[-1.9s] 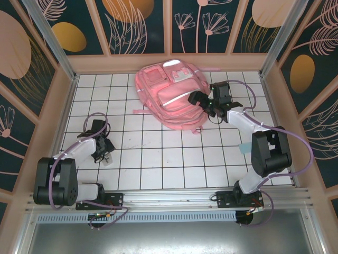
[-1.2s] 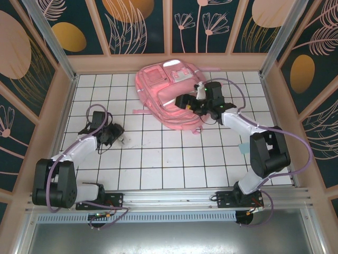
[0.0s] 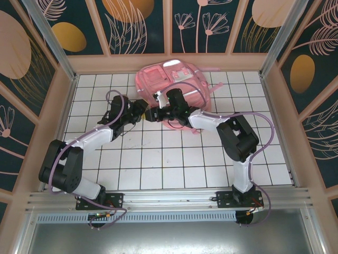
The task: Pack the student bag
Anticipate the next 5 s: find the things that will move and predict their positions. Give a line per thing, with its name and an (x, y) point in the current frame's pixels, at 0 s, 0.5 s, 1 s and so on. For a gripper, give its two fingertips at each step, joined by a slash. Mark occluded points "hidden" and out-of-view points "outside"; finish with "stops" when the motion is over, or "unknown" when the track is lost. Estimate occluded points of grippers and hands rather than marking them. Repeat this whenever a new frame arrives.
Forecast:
small translucent white case: (144, 110) (162, 101) (204, 83) (217, 89) (219, 90) (209, 93) hidden hidden hidden hidden hidden
robot's left gripper: (144, 110)/(147, 105) (139, 103)/(150, 92) (163, 91)/(179, 92) (180, 99)/(193, 109) (180, 103)/(184, 106) (180, 97)/(180, 97) (181, 89)/(182, 89) stops
robot's right gripper: (144, 115)/(148, 114) (158, 113)/(160, 113) (204, 93)/(206, 94) (216, 99)/(218, 100) (216, 99)/(218, 100) (210, 101)/(212, 103) (188, 106)/(190, 108) (177, 92)/(179, 97) (185, 94)/(189, 98) (175, 99)/(177, 101) (206, 95)/(215, 102)

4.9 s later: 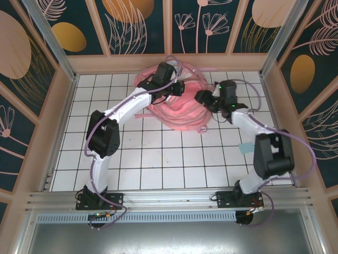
blue sticky note pad: (247, 148) (247, 148) hidden hidden (237, 134) (237, 134) (238, 134) hidden hidden hidden (182, 98)
robot's right gripper: (195, 97)/(201, 101) (237, 128)/(250, 141) (240, 139)/(251, 155) (226, 128)/(238, 140) (232, 124)/(247, 133) (229, 132)/(245, 140) (233, 134)/(243, 139) (223, 118)/(233, 123) (187, 92)/(195, 96) (180, 88)/(191, 96) (183, 88)/(196, 96)

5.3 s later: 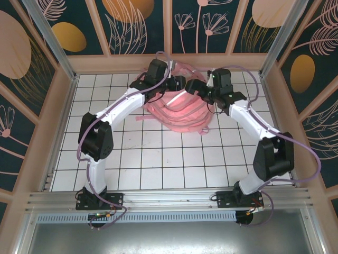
pink backpack: (176, 96) (176, 96) (176, 96) (173, 100) (174, 103) (176, 104) (176, 103) (176, 101) (176, 99) (174, 96) (169, 94)
robot's left gripper: (176, 82)/(184, 82) (146, 85)/(158, 80) (143, 96)/(151, 90) (147, 102)/(147, 101) (152, 112)/(152, 111) (153, 112)/(153, 112) (154, 112)/(154, 112) (154, 112)/(154, 112) (151, 105)/(151, 104) (143, 97)/(149, 90) (147, 105)/(151, 97)
robot's right gripper: (187, 87)/(200, 94) (168, 107)/(179, 111) (167, 107)/(178, 114) (181, 105)/(191, 112) (186, 101)/(199, 108) (175, 116)/(188, 122) (171, 127)/(181, 131) (179, 128)/(179, 128) (186, 128)/(186, 128) (173, 114)/(173, 114) (153, 105)/(153, 105)

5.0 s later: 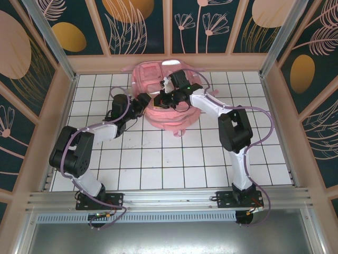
pink backpack: (169, 94) (171, 95) (175, 95) (176, 95) (170, 95) (170, 95) (168, 97) (164, 99) (160, 99) stops
robot's left gripper: (147, 105)/(151, 97) (156, 110)/(156, 110) (149, 108)/(149, 108) (148, 107)/(153, 100) (156, 112)/(161, 104) (159, 111)/(159, 111) (154, 114)/(154, 114) (139, 110)/(142, 107) (127, 111)/(136, 99) (140, 117)/(142, 112) (142, 117)/(142, 116)
robot's right gripper: (153, 105)/(153, 105) (163, 118)/(163, 118) (193, 114)/(193, 114) (188, 114)/(188, 114) (167, 115)/(167, 115) (168, 119)/(168, 119) (193, 111)/(193, 111) (172, 121)/(172, 121) (151, 120)/(151, 120) (149, 122)/(149, 122) (169, 120)/(169, 120)

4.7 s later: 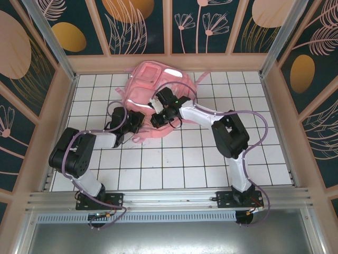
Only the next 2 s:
robot's left gripper: (143, 116)/(143, 116) (142, 114)/(142, 113) (116, 109)/(128, 97) (84, 126)/(102, 118) (84, 122)/(103, 115)
robot's right gripper: (154, 125)/(154, 125) (170, 111)/(171, 111) (189, 107)/(207, 104) (223, 121)/(242, 123) (230, 115)/(248, 118)

